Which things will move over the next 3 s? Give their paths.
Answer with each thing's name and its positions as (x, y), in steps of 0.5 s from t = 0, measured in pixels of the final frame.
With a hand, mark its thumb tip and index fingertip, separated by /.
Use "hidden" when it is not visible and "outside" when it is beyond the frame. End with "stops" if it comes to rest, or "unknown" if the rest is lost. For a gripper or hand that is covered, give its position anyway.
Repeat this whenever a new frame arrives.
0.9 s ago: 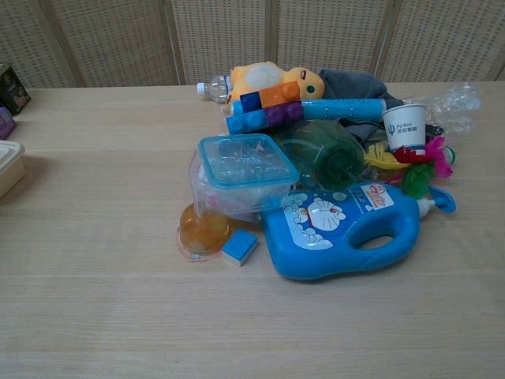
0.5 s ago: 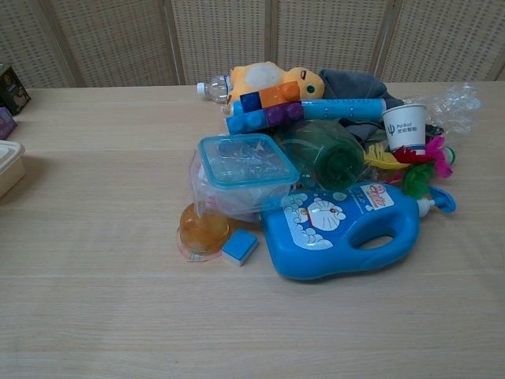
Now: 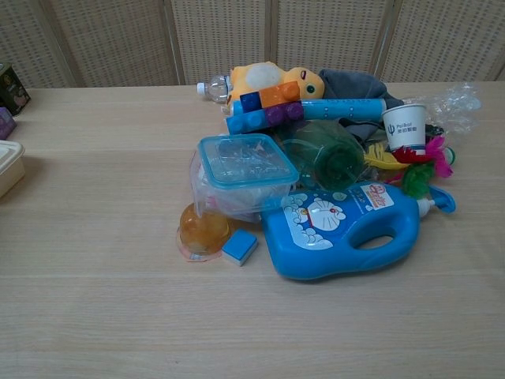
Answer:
robot hand: outside (61, 158)/(139, 68) (145, 195)/(217, 114) (173, 214)/(236, 129) (198, 223)/(250, 134) (219, 223)/(259, 140) (235, 223)/(263, 161)

